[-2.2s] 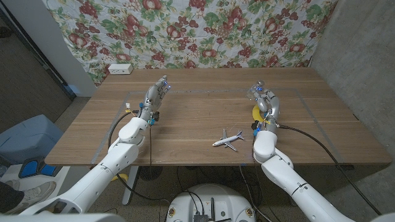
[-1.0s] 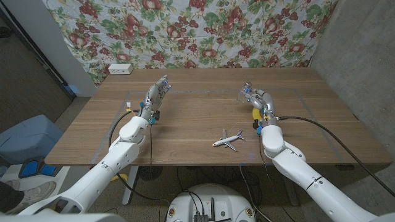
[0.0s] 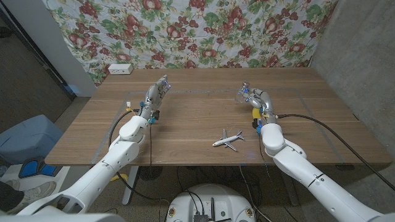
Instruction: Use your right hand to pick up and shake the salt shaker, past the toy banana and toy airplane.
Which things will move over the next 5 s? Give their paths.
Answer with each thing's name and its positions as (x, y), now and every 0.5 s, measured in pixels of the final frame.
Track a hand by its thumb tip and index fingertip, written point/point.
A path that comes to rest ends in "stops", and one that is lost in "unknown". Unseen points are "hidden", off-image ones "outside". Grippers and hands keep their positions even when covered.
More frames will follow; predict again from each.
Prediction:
clear glass salt shaker: (243, 93) (250, 90) (254, 89) (248, 89) (243, 91) (240, 93) (244, 92) (252, 89) (255, 88) (249, 90) (245, 91)
right robot hand: (245, 96)/(245, 90) (251, 92)/(254, 87) (253, 90)/(258, 85) (249, 91)/(251, 86) (245, 94)/(245, 88) (243, 95)/(242, 90) (246, 95)/(247, 89) (252, 92)/(255, 87) (254, 91)/(258, 86) (250, 92)/(253, 87) (247, 94)/(248, 88)

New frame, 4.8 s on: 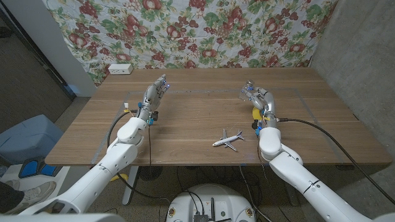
clear glass salt shaker: (246, 91) (243, 92) (240, 95) (237, 98) (234, 101) (231, 104) (231, 106) (230, 109) stops
right robot hand: (248, 93)/(249, 88) (245, 95)/(247, 89) (242, 98)/(243, 92) (238, 100)/(239, 94) (236, 103)/(236, 97) (234, 106)/(234, 100) (233, 108)/(233, 102) (233, 111)/(233, 104) (233, 112)/(233, 106) stops

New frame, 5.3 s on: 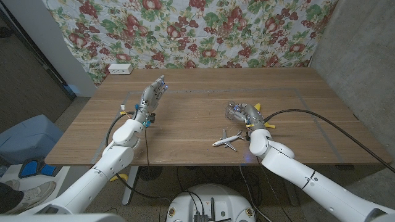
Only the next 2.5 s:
right robot hand: (232, 112)/(235, 107) (231, 109)/(237, 104) (230, 101)/(238, 99) (239, 98)/(238, 92) (243, 94)/(243, 86) (246, 91)/(248, 82)

